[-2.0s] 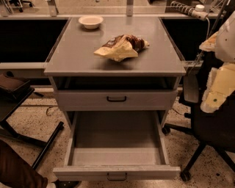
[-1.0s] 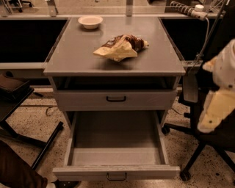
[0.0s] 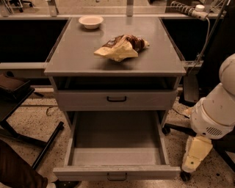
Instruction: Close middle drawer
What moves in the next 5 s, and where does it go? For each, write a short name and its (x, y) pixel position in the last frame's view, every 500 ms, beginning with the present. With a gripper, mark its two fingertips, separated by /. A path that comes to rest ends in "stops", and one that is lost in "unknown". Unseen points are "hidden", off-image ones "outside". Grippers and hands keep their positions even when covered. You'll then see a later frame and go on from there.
grey drawer with black handle: (116, 147) (116, 147) (116, 147) (116, 147) (116, 147) (116, 147) (116, 147) (116, 145) (116, 142) (116, 140) (117, 136)
robot gripper: (184, 112)/(187, 170) (175, 135)/(181, 183) (169, 160)/(177, 187) (158, 175)/(167, 187) (149, 180)/(159, 187) (148, 179)/(158, 187) (146, 176)/(156, 187) (144, 172)/(153, 187) (142, 168)/(151, 187) (137, 164)/(146, 187) (127, 160)/(136, 187)

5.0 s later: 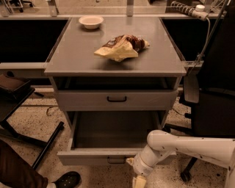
grey drawer with black handle: (117, 136) (117, 136) (117, 135) (117, 134) (117, 134) (117, 132) (117, 131) (117, 124) (117, 121) (117, 119) (117, 119)
robot gripper: (127, 160)/(136, 187) (127, 159)/(136, 187) (127, 158)/(136, 187) (127, 158)/(136, 187) (126, 156)/(136, 187) (129, 154)/(138, 184) (132, 151)/(140, 180) (129, 141)/(135, 169) (127, 136)/(131, 164) (125, 132)/(128, 161) (125, 132)/(128, 161)

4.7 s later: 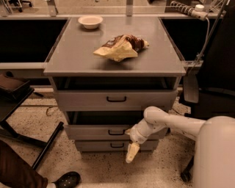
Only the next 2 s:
robot gripper: (125, 132)/(128, 161) (125, 132)/(128, 161) (125, 131)/(126, 160) (125, 130)/(124, 158) (124, 129)/(123, 157)

